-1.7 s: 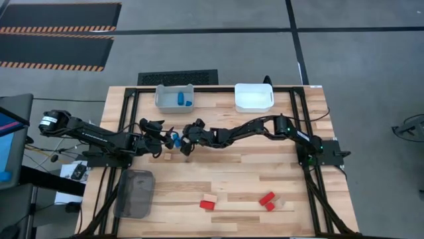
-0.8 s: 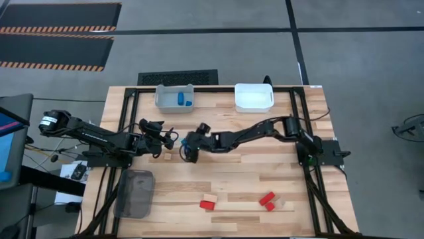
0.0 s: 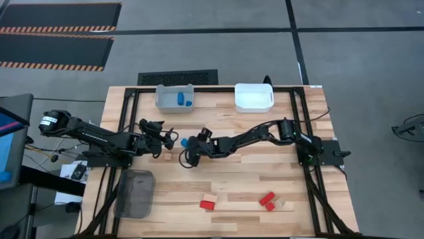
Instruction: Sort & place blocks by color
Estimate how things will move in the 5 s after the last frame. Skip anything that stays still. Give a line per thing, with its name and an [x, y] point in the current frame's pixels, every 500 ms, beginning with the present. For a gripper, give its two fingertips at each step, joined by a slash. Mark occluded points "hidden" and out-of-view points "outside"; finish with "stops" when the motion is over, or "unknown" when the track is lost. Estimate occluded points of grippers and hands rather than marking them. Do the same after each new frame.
blue block: [186, 144] [189, 144] [196, 138] [203, 142] [207, 149] [207, 152] [204, 150] [192, 129] [180, 111] [170, 98] [168, 98]
robot's left gripper: [165, 122]/[173, 128] [166, 123]/[174, 129] [167, 126]/[175, 133] [184, 135]/[189, 145] [201, 147]/[203, 159] [204, 148]/[206, 160] [204, 151]/[205, 157] [197, 136]/[199, 141] [172, 102]/[176, 105] [167, 98]/[170, 99] [164, 97]/[169, 99]
robot's right gripper: [188, 148]/[193, 139] [189, 151]/[191, 147] [199, 143]/[201, 138] [209, 146]/[210, 141] [210, 155]/[210, 149] [211, 158]/[211, 152] [211, 160]/[210, 154] [215, 150]/[217, 139] [221, 143]/[224, 133] stops

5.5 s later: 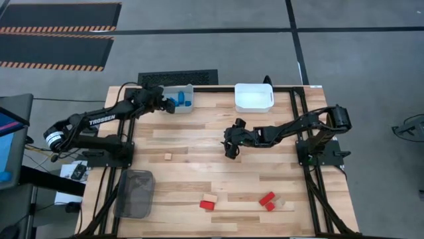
robot's left gripper: [164, 96]/[173, 99] [179, 101]/[187, 107] [186, 128]/[190, 138] [192, 128]/[196, 138] [205, 132]/[208, 143] [213, 138]/[214, 149] [217, 130]/[219, 142] [216, 127]/[219, 139] stops
robot's right gripper: [220, 142]/[224, 132] [215, 149]/[217, 138] [222, 153]/[223, 142] [222, 166]/[222, 154] [243, 168]/[245, 157] [272, 190]/[274, 178] [285, 212]/[283, 199] [282, 211]/[279, 198] [278, 212]/[275, 201] [277, 202]/[276, 196] [261, 152]/[261, 146]

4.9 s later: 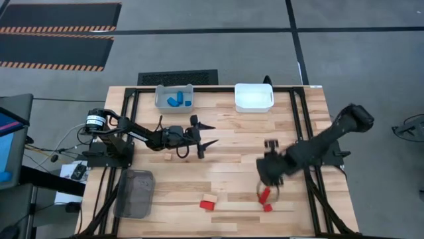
robot's left gripper: [215, 127]/[218, 139] [214, 127]/[217, 138] [212, 128]/[215, 138] [211, 126]/[214, 136] [210, 127]/[213, 138] [203, 127]/[208, 137] [186, 125]/[192, 134] [175, 126]/[182, 135] [173, 125]/[181, 133] stops
robot's right gripper: [265, 164]/[264, 158] [250, 115]/[252, 109] [255, 105]/[258, 100] [251, 104]/[255, 99] [251, 105]/[256, 99] [244, 105]/[249, 99] [230, 107]/[235, 100] [203, 135]/[206, 127] [178, 153]/[180, 141] [167, 160]/[169, 147] [168, 160]/[170, 150]

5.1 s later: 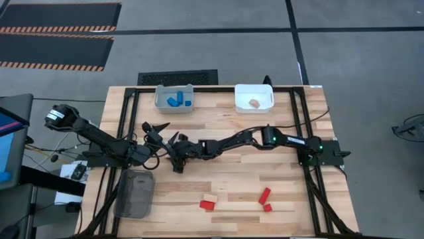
small wooden cube: [168, 157] hidden hidden hidden hidden [260, 107] hidden hidden [260, 107] stops
robot's left gripper: [170, 123]/[179, 131] [168, 125]/[177, 133] [174, 126]/[181, 134] [178, 128]/[184, 137] [178, 128]/[184, 137] [178, 128]/[184, 137] [178, 128]/[184, 137] [178, 128]/[184, 137] [178, 126]/[185, 135] [183, 134]/[188, 144] [189, 151]/[190, 162]
robot's right gripper: [169, 159]/[170, 151] [190, 155]/[191, 150] [231, 125]/[234, 121] [251, 103]/[255, 100] [257, 105]/[260, 103] [253, 102]/[261, 97] [241, 111]/[249, 103] [221, 126]/[228, 117] [209, 150]/[213, 139] [199, 160]/[202, 148] [207, 188]/[209, 175]

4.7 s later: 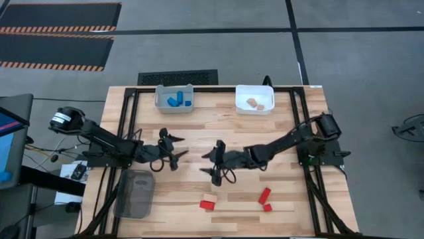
long wooden block: [210, 198] [210, 198] [210, 198] [209, 191] [207, 185] [206, 178] hidden hidden [211, 167] [199, 171] hidden
robot's left gripper: [185, 139]/[189, 150] [190, 156]/[190, 167] [190, 158]/[191, 170] [189, 160]/[189, 172] [188, 160]/[189, 172] [190, 168]/[188, 180] [190, 165]/[189, 177] [189, 161]/[189, 173] [190, 162]/[190, 174] stops
robot's right gripper: [199, 169]/[202, 157] [210, 195]/[212, 182] [213, 206]/[215, 193] [212, 203]/[214, 192] [211, 196]/[212, 191] [209, 183]/[211, 177] [219, 161]/[222, 156] [236, 131]/[240, 126] [211, 168]/[213, 162] [203, 176]/[205, 170] [221, 151]/[223, 146]

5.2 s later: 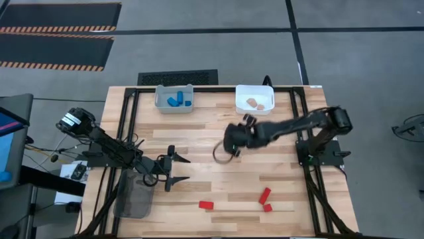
red rectangular block: [206, 205] [206, 205] [206, 205] [206, 205] [206, 205] [206, 205] [206, 205] [206, 205] [206, 205] [200, 203] [190, 200]
robot's left gripper: [191, 163]/[190, 177] [190, 161]/[190, 175] [189, 161]/[190, 174] [189, 159]/[190, 173] [187, 153]/[190, 167] [187, 154]/[190, 167] [191, 168]/[190, 183] [190, 175]/[188, 190] [188, 178]/[186, 194] [188, 178]/[186, 193] [176, 177]/[174, 192]
robot's right gripper: [232, 133]/[235, 128] [254, 102]/[258, 99] [260, 105]/[263, 102] [258, 107]/[264, 101] [259, 98]/[265, 91] [251, 112]/[258, 105] [230, 166]/[233, 158] [215, 197]/[217, 185] [209, 212]/[210, 199] [209, 208]/[209, 201] [185, 197]/[186, 190]

